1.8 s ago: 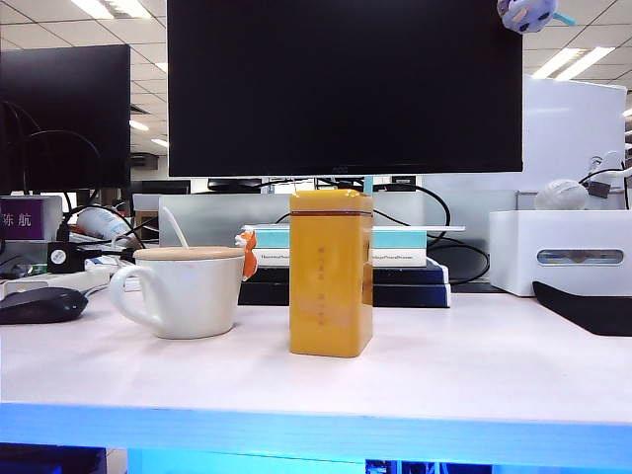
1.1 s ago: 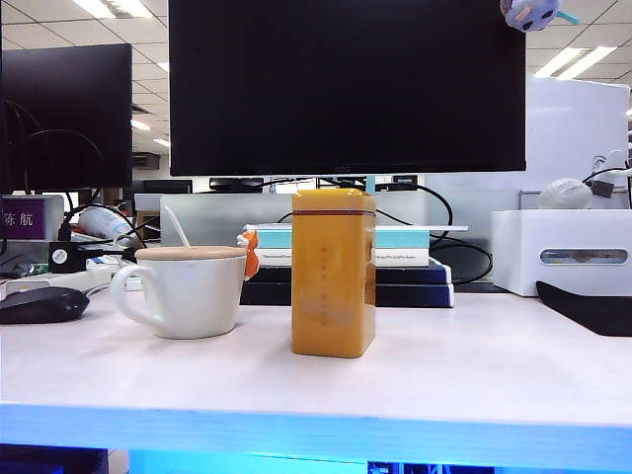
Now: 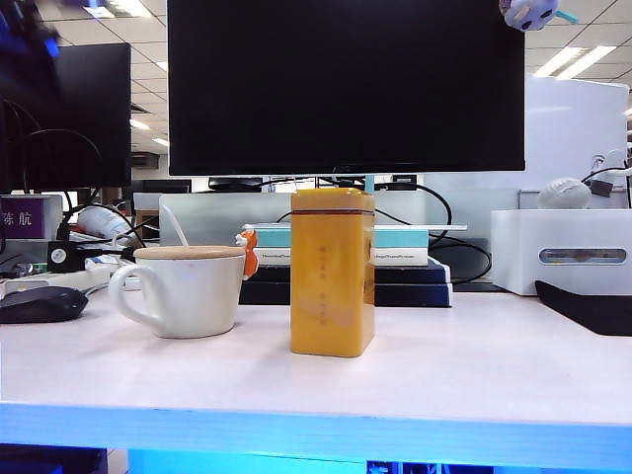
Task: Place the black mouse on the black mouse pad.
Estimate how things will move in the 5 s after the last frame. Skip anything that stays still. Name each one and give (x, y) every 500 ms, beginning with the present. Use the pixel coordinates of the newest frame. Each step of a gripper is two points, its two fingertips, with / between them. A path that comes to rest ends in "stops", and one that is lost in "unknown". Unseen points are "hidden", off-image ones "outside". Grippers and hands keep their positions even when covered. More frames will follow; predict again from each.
black mouse: (41, 306) (41, 306) (41, 306) (41, 306) (41, 306) (41, 306) (41, 306) (40, 306) (37, 306) (44, 299) (78, 250)
robot's left gripper: (66, 126)/(67, 127) (55, 231)/(70, 252) (49, 241)/(53, 265) (57, 256)/(54, 278) (60, 266)/(51, 290) (61, 282)/(53, 312) (57, 300)/(50, 331) (58, 299)/(52, 330) (46, 302)/(41, 328) (50, 297)/(48, 321) (98, 245)/(103, 267)

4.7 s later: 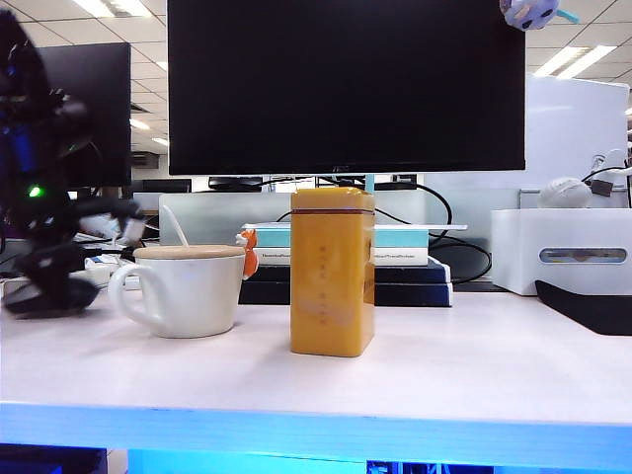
black mouse: (50, 296) (92, 226) (205, 138) (334, 70) (434, 101) (476, 238) (468, 279) (459, 320) (464, 327) (467, 332) (467, 332)
robot's left gripper: (69, 289)/(68, 312) (105, 209)/(117, 228) (194, 137)/(212, 154) (340, 41)/(365, 55) (443, 78)/(474, 84) (477, 228)/(518, 236) (485, 226)/(531, 230) (461, 318)/(505, 330) (447, 332)/(512, 353) (442, 76)/(447, 74) outside

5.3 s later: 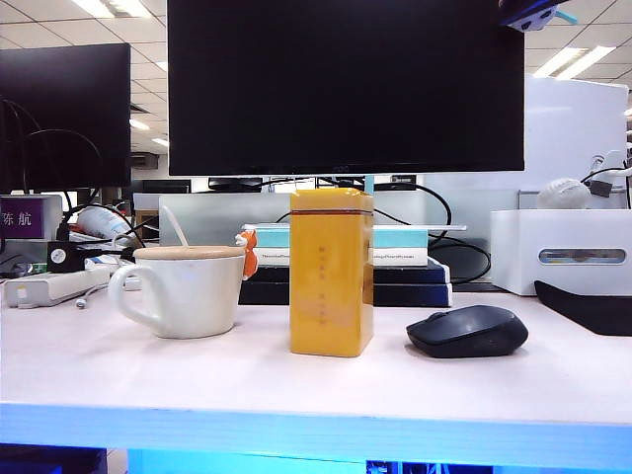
robot's right gripper: (501, 12)/(501, 12) (520, 30)/(520, 30) (530, 158)/(531, 158) (452, 217)/(459, 210) (458, 293)/(453, 275) (462, 343)/(454, 315) (469, 344)/(462, 323) (472, 334)/(465, 309) (471, 337)/(463, 307) (467, 350)/(459, 321) (466, 344)/(461, 324)

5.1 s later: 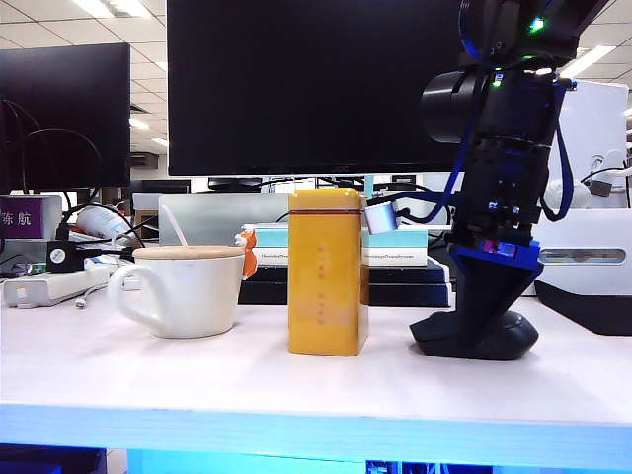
black mouse: (475, 335) (486, 293) (504, 253) (566, 223) (607, 212) (625, 231) (620, 282) (622, 298) stops
robot's right gripper: (466, 344)/(461, 324) (475, 329)/(482, 306) (485, 250)/(509, 228) (546, 216)/(582, 190) (614, 214)/outside (613, 245)/outside (598, 274)/outside (599, 203)/outside outside outside outside

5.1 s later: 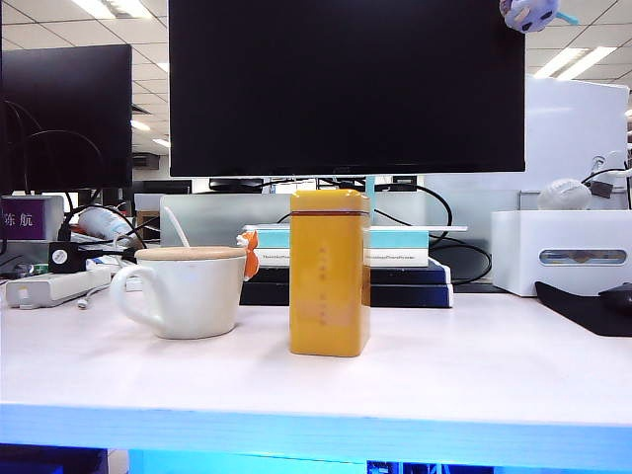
robot's left gripper: outside (129, 17)/(133, 16) (157, 184)/(160, 183) (138, 260)/(141, 260) (78, 236)/(81, 235) outside outside outside stops

